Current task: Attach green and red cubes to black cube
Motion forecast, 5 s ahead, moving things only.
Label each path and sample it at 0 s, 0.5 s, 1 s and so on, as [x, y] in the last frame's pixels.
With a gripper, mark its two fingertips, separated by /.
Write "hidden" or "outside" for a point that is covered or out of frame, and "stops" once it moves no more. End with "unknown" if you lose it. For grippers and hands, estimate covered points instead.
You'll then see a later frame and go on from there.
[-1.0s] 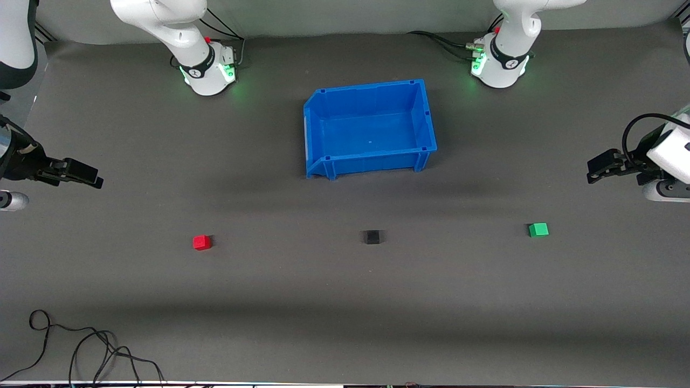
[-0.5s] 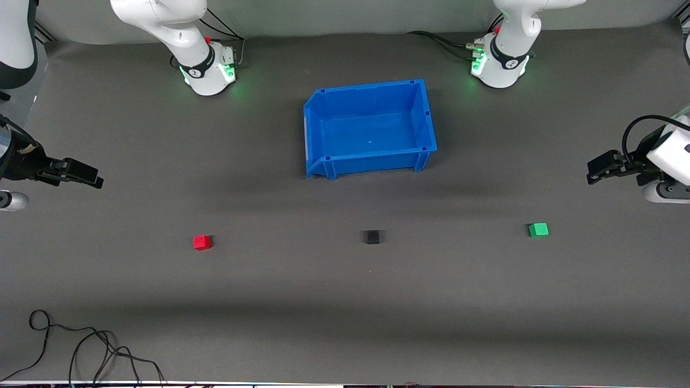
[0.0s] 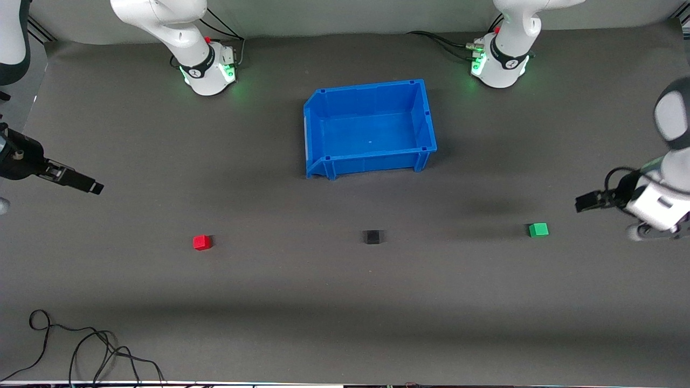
red cube: [202, 242] [202, 242] [202, 242] [202, 242] [202, 242] [201, 244] [201, 247] [234, 248] [276, 249] [318, 250] [344, 244]
green cube: [538, 230] [538, 230] [538, 230] [538, 230] [538, 230] [539, 236] [543, 251] [511, 255] [471, 256] [430, 256] [403, 246]
robot's left gripper: [578, 209]/[617, 205] [544, 234]/[575, 230] [529, 239]/[552, 237] [526, 239]/[546, 238] [532, 240]/[543, 239] [538, 246]/[548, 243] [548, 265]/[556, 257] [524, 276]/[526, 265] [473, 277]/[473, 266] [436, 265]/[436, 254] [411, 252]/[410, 241]
robot's right gripper: [68, 177]/[100, 190] [96, 173]/[102, 208] [130, 207]/[131, 242] [173, 233]/[174, 264] [192, 233]/[195, 261] [197, 234]/[200, 261] [200, 242]/[201, 254] [210, 253]/[211, 266] [268, 253]/[268, 266] [319, 245]/[318, 258] [343, 238]/[342, 250]

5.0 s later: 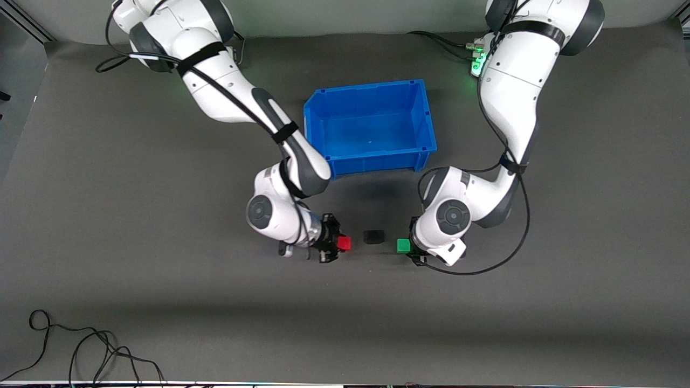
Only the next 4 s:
red cube: [344, 244] [358, 238] [364, 235] stops
green cube: [403, 246] [393, 240] [387, 236] stops
robot's left gripper: [411, 252]/[410, 241] [401, 247]/[399, 236] [395, 243]/[394, 233] [396, 250]/[393, 225] [446, 265]/[446, 234] [522, 255]/[540, 226] [577, 216]/[613, 205] [603, 205]/[646, 202] [588, 201]/[629, 200]
robot's right gripper: [343, 238]/[342, 251] [356, 233]/[356, 245] [360, 231]/[361, 242] [361, 227]/[362, 247] [333, 239]/[336, 268] [248, 236]/[265, 263] [147, 209]/[174, 230] [65, 183]/[99, 195] [48, 187]/[88, 188]

